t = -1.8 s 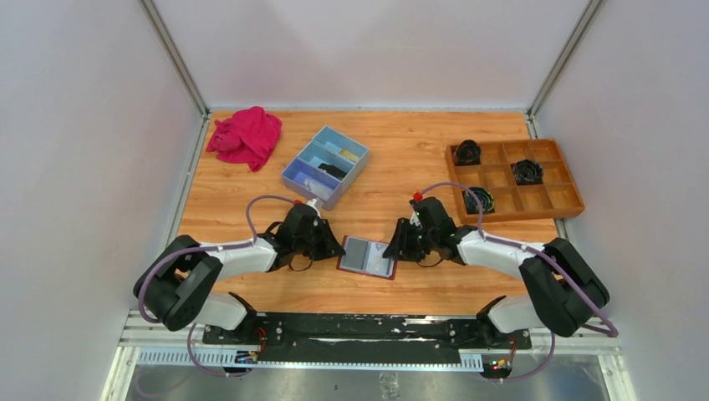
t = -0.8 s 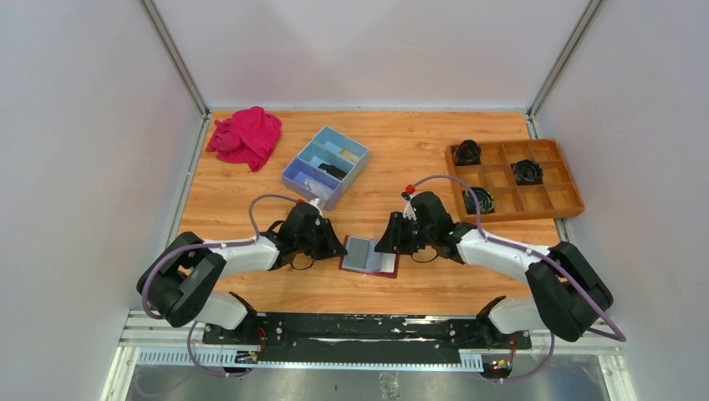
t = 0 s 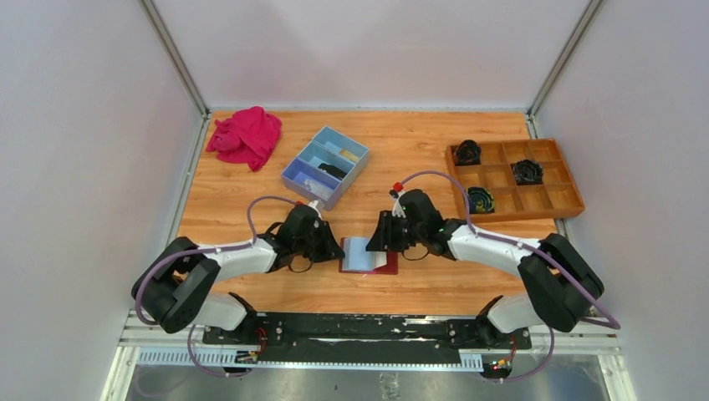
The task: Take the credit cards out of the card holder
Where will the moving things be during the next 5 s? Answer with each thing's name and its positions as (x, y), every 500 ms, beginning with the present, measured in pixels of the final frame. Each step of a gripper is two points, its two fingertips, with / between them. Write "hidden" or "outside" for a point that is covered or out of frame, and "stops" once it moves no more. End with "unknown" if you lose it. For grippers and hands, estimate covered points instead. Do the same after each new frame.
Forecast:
robot's left gripper: (342, 256)/(345, 255) (343, 252)/(347, 251) (352, 251)/(357, 250) (353, 257)/(358, 256) (352, 253)/(359, 252) (350, 254)/(357, 253) (353, 254)/(359, 253) (366, 247)/(373, 246) (383, 254)/(390, 254) (378, 249)/(384, 249) (352, 255)/(357, 254)
robot's right gripper: (366, 249)/(373, 249) (376, 244)/(384, 244) (375, 251)/(383, 251) (380, 257)/(387, 257) (380, 257)/(387, 257) (380, 257)/(387, 257) (380, 257)/(387, 257) (380, 257)/(387, 257) (402, 240)/(409, 242) (403, 237)/(410, 239) (374, 251)/(379, 251)

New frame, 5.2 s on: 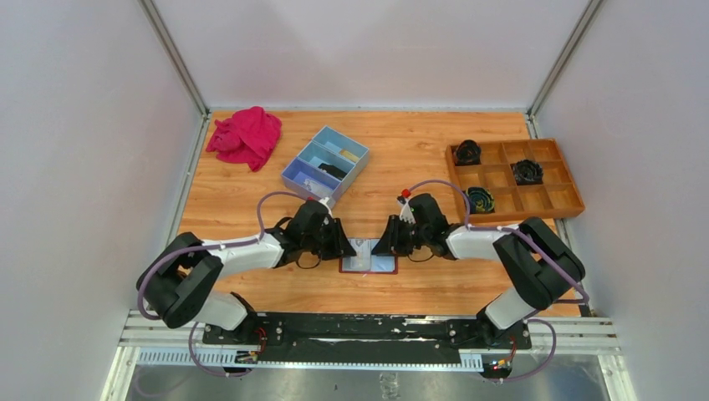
red card holder: (368, 256) (370, 256) (371, 255) (373, 254) (377, 257) (382, 256) (382, 254) stops
white patterned card: (356, 256) (359, 256) (361, 255) (365, 254) (370, 255) (375, 254) (376, 253) (372, 250) (374, 250) (381, 250) (384, 250)
robot's left gripper: (351, 255)/(356, 254) (354, 254)/(360, 253) (355, 254)/(360, 253) (357, 253)/(361, 252) (357, 253)/(362, 252) (354, 256)/(359, 254) (358, 248)/(363, 247) (362, 247)/(368, 246) stops
robot's right gripper: (372, 252)/(375, 253) (370, 252)/(371, 252) (368, 250)/(369, 251) (373, 249)/(374, 249) (380, 253)/(380, 253) (385, 252)/(385, 252) (380, 245)/(380, 245) (379, 246)/(379, 246) (383, 246)/(383, 246) (390, 246)/(390, 246) (392, 246)/(392, 246)

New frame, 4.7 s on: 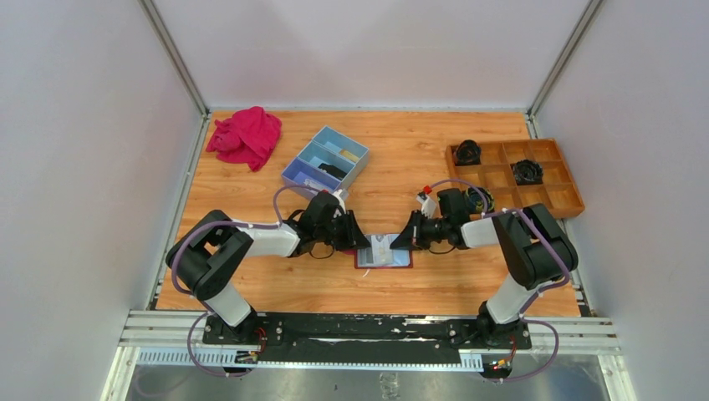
white patterned card: (381, 250) (387, 249) (391, 249) (395, 246) (389, 237) (382, 231) (377, 228) (354, 211) (324, 187) (311, 184) (313, 185)
robot's left gripper: (365, 246)/(370, 245) (365, 246)/(370, 245) (364, 247)/(369, 246) (361, 245)/(367, 244) (366, 244)/(375, 242) (373, 244)/(381, 241) (378, 233)/(381, 232) (377, 227)/(377, 227) (324, 183)/(324, 183) (309, 182)/(309, 182) (313, 180)/(314, 178)
robot's right gripper: (391, 246)/(391, 246) (396, 245)/(396, 245) (401, 245)/(401, 245) (404, 242)/(404, 242) (400, 236)/(400, 236) (392, 227)/(392, 227) (386, 229)/(386, 229) (385, 231)/(388, 233) (397, 230)/(403, 233) stops

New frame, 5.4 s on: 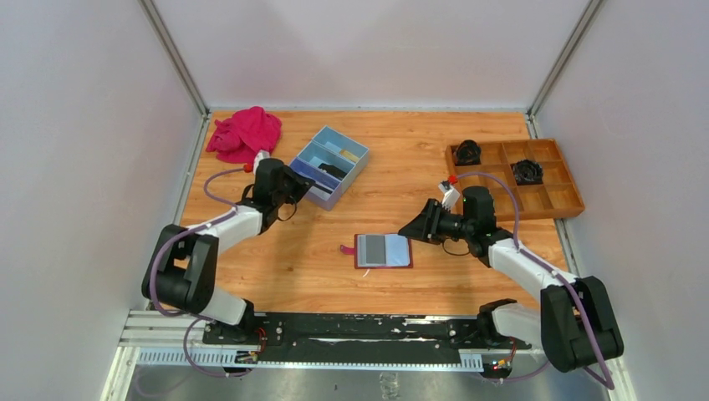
robot's left gripper: (311, 183)/(313, 180) (332, 186)/(334, 184) (368, 234)/(371, 233) (365, 250)/(368, 249) (367, 250)/(370, 250) (367, 251)/(370, 250) (368, 251)/(371, 250) (369, 251)/(372, 251) (368, 250)/(373, 249) stops
robot's right gripper: (399, 232)/(405, 235) (397, 231)/(403, 234) (389, 245)/(394, 247) (384, 249)/(387, 250) (383, 248)/(384, 248) (384, 248)/(384, 248) (394, 247)/(394, 247) (397, 247)/(399, 248) (401, 242)/(406, 244) (404, 243)/(411, 245) (406, 244)/(413, 246)

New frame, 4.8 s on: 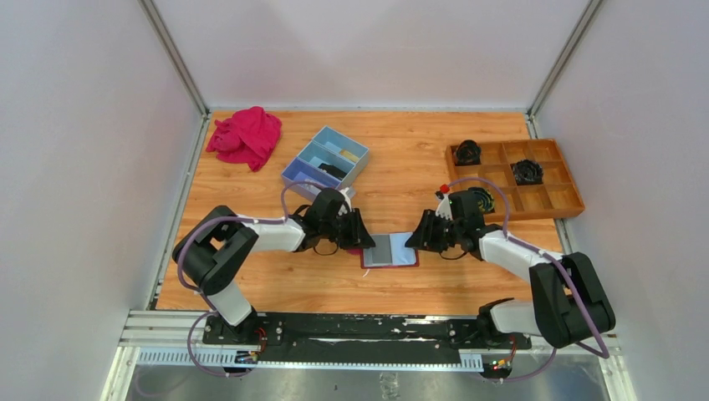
grey card with black stripe: hidden hidden (385, 250) (385, 250) (385, 250) (385, 250) (387, 250) (398, 249) (403, 242) (399, 230) (392, 223)
robot's left gripper: (370, 246)/(376, 245) (376, 246)/(381, 244) (415, 236)/(419, 236) (400, 239)/(404, 238) (375, 245)/(379, 244) (375, 248)/(380, 246) (375, 248)/(380, 246) (375, 248)/(380, 246) (375, 242)/(380, 241) (382, 232)/(389, 230) (384, 226)/(391, 224)
robot's right gripper: (406, 244)/(413, 246) (406, 244)/(413, 246) (422, 234)/(429, 236) (421, 237)/(427, 239) (396, 245)/(401, 247) (393, 244)/(397, 246) (393, 245)/(393, 245) (405, 244)/(405, 244) (413, 235)/(413, 235) (405, 220)/(405, 220) (399, 217)/(399, 217)

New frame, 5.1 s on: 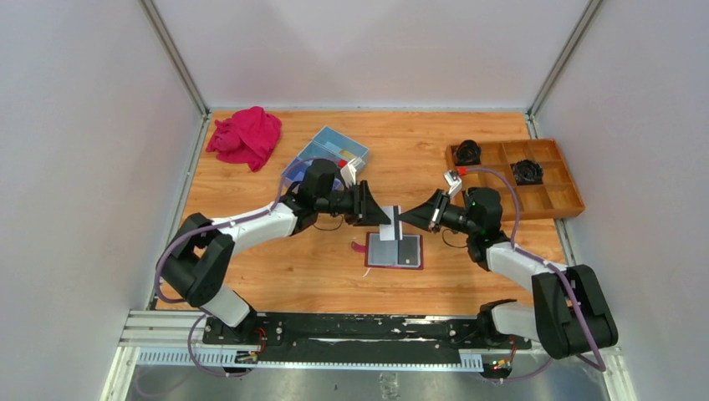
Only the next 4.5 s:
grey card with black stripe: (390, 223) (389, 218) (337, 195) (330, 183) hidden hidden hidden hidden (317, 187) hidden
robot's left gripper: (387, 224)/(391, 222) (388, 218)/(388, 218) (342, 183)/(342, 183) (319, 172)/(319, 172) (316, 172)/(316, 172) (317, 182)/(317, 182) (314, 190)/(314, 190) (313, 190)/(316, 188) (309, 166)/(314, 163) (338, 194)/(342, 195)
robot's right gripper: (397, 218)/(397, 218) (396, 219)/(400, 223) (412, 212)/(424, 215) (412, 219)/(424, 223) (411, 224)/(423, 228) (411, 227)/(422, 230) (410, 228)/(421, 231) (410, 229)/(421, 232) (411, 228)/(422, 232) (412, 239)/(422, 242)

